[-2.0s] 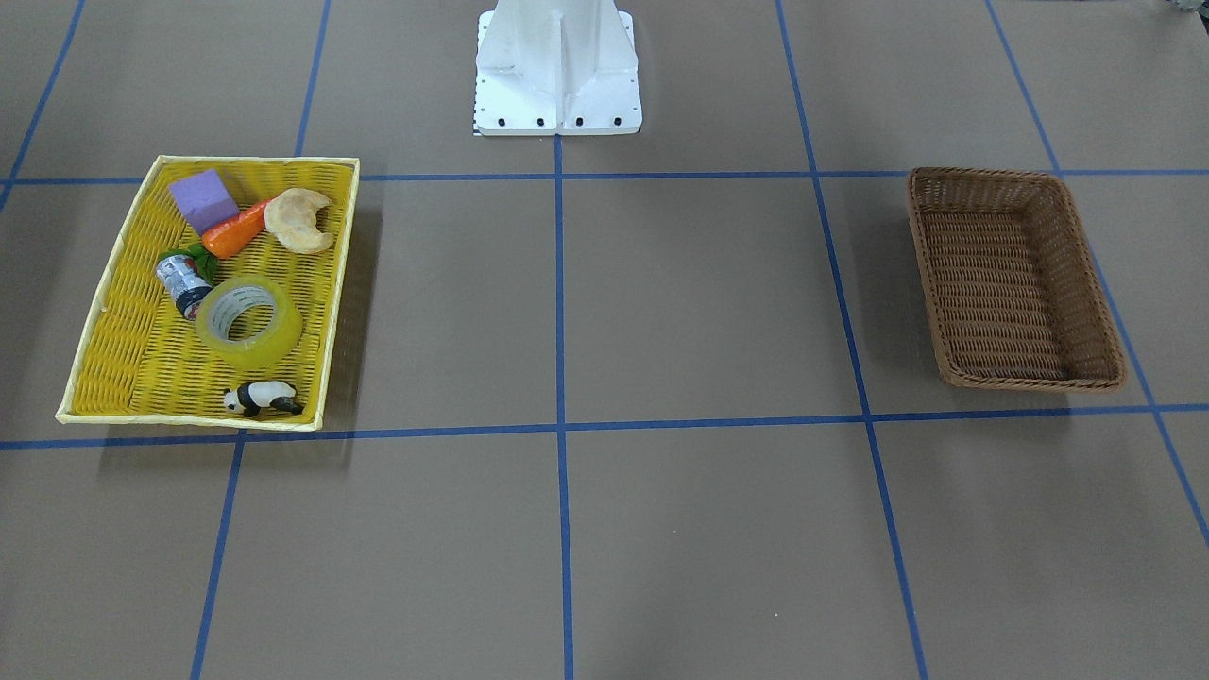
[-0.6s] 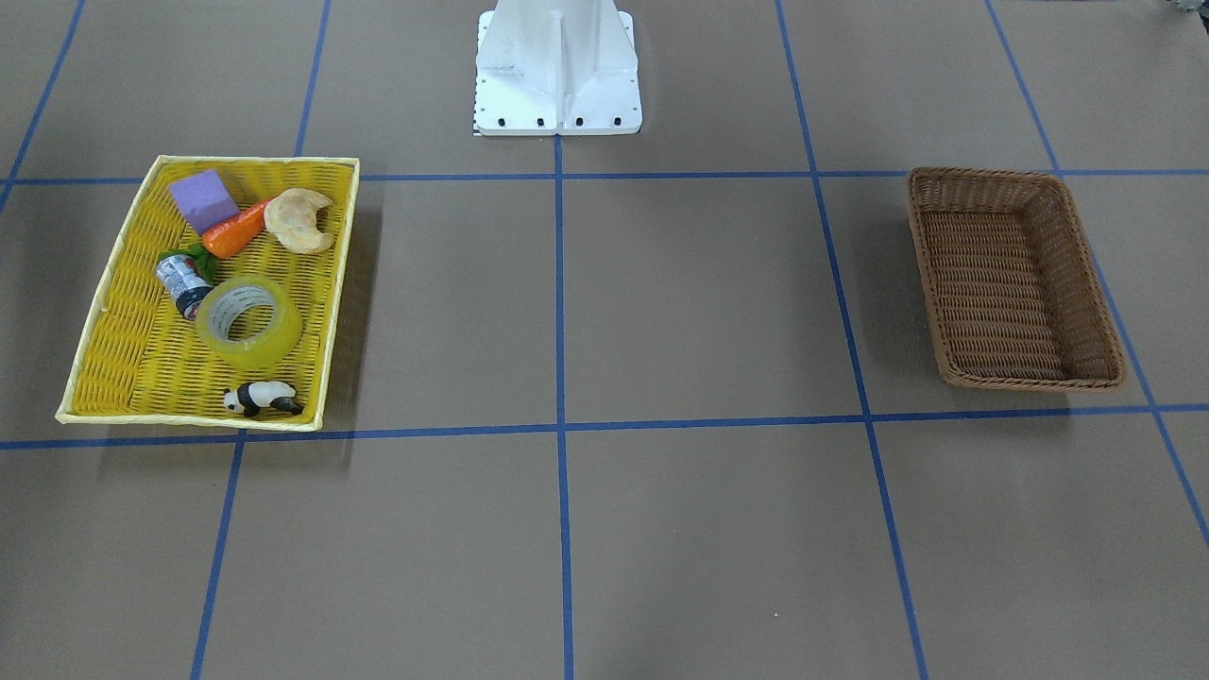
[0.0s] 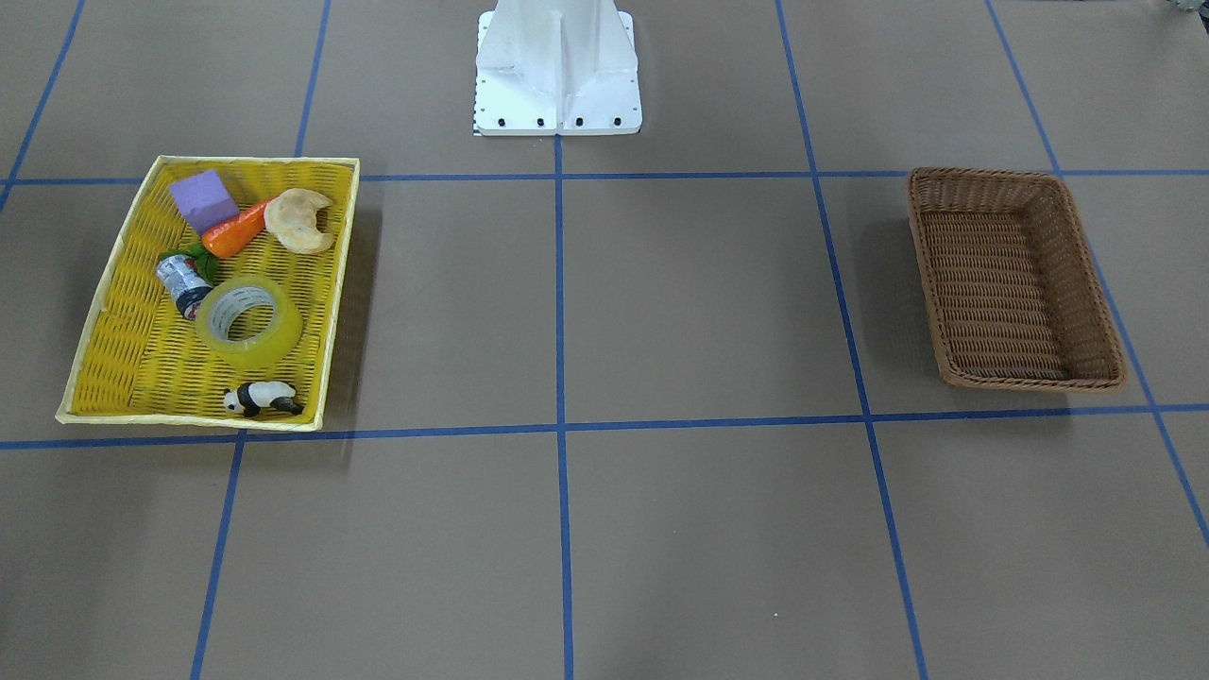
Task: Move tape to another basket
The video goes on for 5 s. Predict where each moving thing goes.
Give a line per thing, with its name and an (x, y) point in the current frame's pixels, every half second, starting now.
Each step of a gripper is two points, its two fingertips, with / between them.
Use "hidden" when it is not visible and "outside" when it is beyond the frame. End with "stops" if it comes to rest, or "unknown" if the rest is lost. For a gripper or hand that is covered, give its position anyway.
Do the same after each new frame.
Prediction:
yellow tape roll: (247, 321) (247, 321) (247, 321) (249, 321) (252, 321) (284, 329) (323, 338) (387, 344) (520, 337) (587, 326) (655, 316)
robot's left gripper: outside outside outside outside outside outside outside outside outside (1109, 366)/(1035, 322) (893, 347)/(833, 291)
robot's right gripper: outside (143, 329)/(66, 365) (220, 329)/(150, 357) (240, 324)/(182, 349) (232, 333)/(209, 344) (202, 343)/(186, 350) (219, 358)/(200, 366) (358, 354)/(341, 360) (489, 344)/(471, 349) (573, 333)/(556, 339) (634, 321)/(617, 328)

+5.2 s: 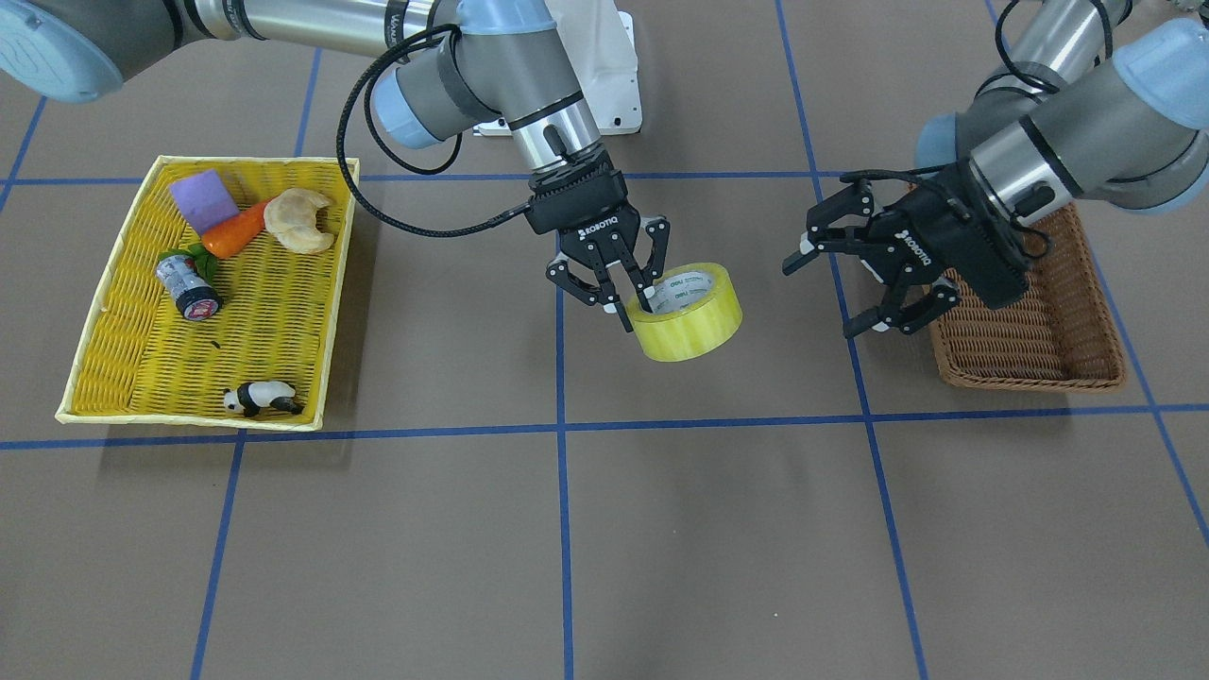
yellow tape roll: (684, 312) (702, 297) (716, 286) (720, 282) (723, 284) (731, 287) (758, 293) (785, 300) (864, 292) (968, 277) (1058, 265)
robot's left gripper: (841, 331)/(784, 273) (796, 315)/(744, 253) (781, 307)/(730, 244) (761, 297)/(727, 254) (757, 294)/(729, 258) (765, 299)/(737, 264) (774, 302)/(746, 268) (812, 309)/(782, 278) (914, 303)/(886, 278) (1057, 282)/(1037, 266) (1099, 258)/(1084, 249)
robot's right gripper: (652, 320)/(635, 327) (674, 308)/(657, 316) (683, 297)/(667, 306) (688, 291)/(670, 302) (695, 266)/(629, 304) (663, 254)/(593, 296) (515, 364)/(434, 397) (236, 461)/(131, 487) outside outside outside

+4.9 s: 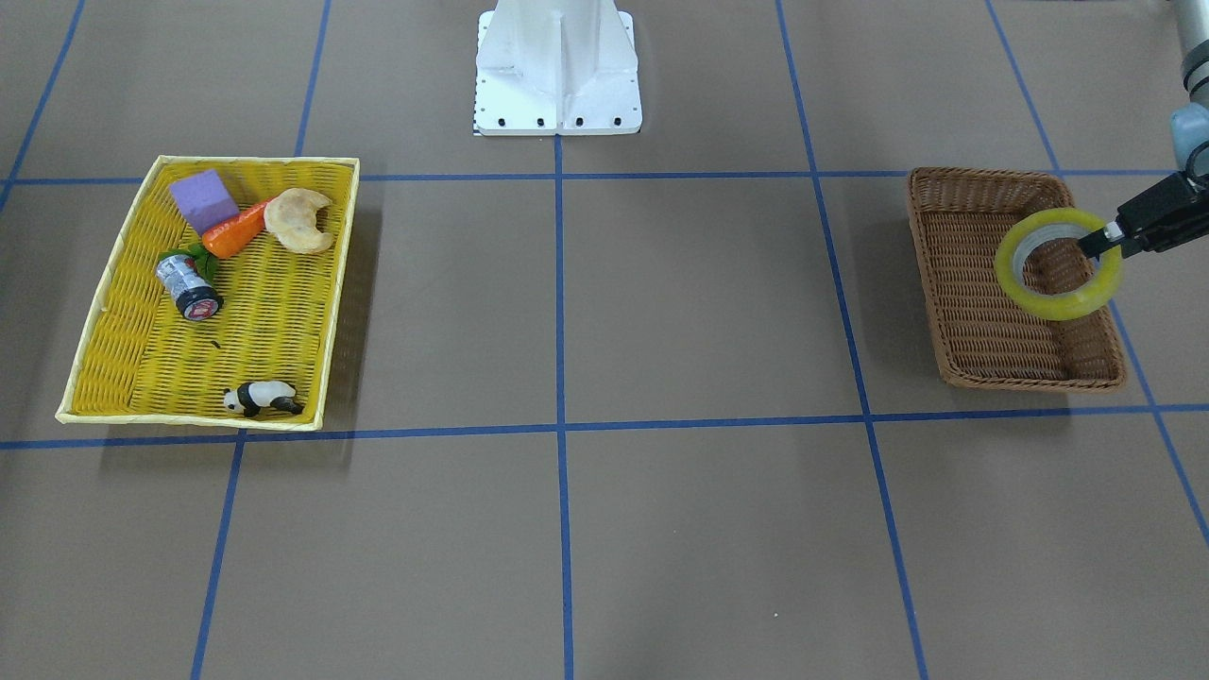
yellow tape roll: (1058, 264) (1061, 265) (1064, 266) (1057, 284) (1040, 319) (1023, 324) (1007, 328) (990, 332) stops
robot's left gripper: (1097, 260)/(1082, 251) (1105, 258)/(1092, 249) (1103, 262)/(1089, 253) (1108, 267)/(1090, 255) (1116, 270)/(1092, 253) (1149, 302)/(1119, 276) outside/(1197, 311) outside outside outside outside

